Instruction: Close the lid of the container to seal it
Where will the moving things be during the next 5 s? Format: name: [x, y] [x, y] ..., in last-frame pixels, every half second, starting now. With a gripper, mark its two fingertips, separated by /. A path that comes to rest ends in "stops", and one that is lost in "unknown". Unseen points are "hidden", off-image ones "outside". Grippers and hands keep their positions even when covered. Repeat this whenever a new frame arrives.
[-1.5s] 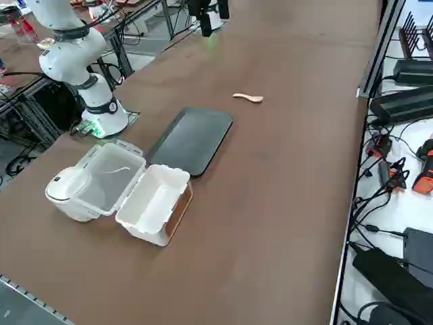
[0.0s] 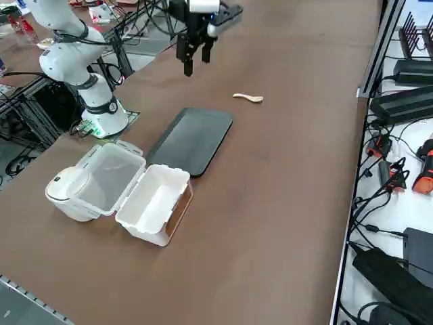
gripper: [187, 75]/[206, 62] [173, 95]/[191, 87] [166, 113]/[173, 111] [156, 130]/[158, 129] [141, 140]/[141, 140] [132, 153]/[132, 153] [129, 158]/[129, 158] [128, 159]/[128, 159] [126, 159]/[127, 159] stops

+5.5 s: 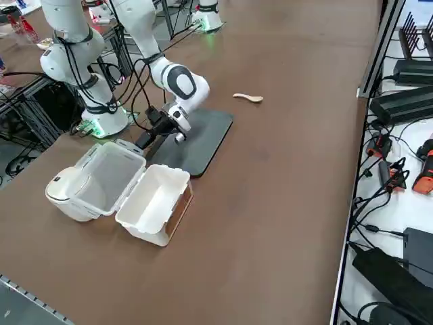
white container with translucent hinged lid: [131, 192] [131, 192] [131, 192] [131, 192] [131, 192] [131, 192] [134, 191] [136, 190] [139, 189] [145, 195] [152, 201]
gripper: [127, 158]/[127, 158] [130, 157]/[130, 157] [128, 158]/[129, 158] [126, 161]/[126, 161] [126, 163]/[126, 163] [125, 164]/[125, 164] [125, 163]/[125, 163] [127, 162]/[127, 162] [129, 159]/[129, 159] [136, 156]/[136, 156] [147, 148]/[147, 148]

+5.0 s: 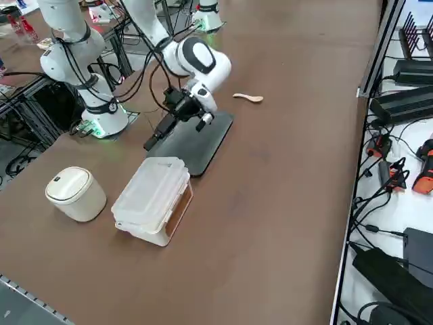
gripper: [147, 148]/[147, 148] [163, 139]/[163, 139] [167, 150]/[168, 149] [156, 175]/[156, 175] [157, 182]/[157, 182] [163, 189]/[163, 189] [164, 190]/[164, 190] [164, 191]/[164, 190] [164, 191]/[164, 190] [165, 190]/[165, 190] [165, 180]/[165, 180]

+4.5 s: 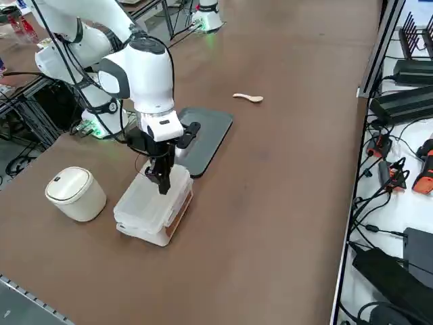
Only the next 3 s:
gripper: [165, 190]/[165, 190] [165, 180]/[165, 180] [163, 142]/[163, 141] [170, 93]/[170, 93] [188, 57]/[189, 56] [201, 41]/[202, 40] [199, 37]/[209, 25]

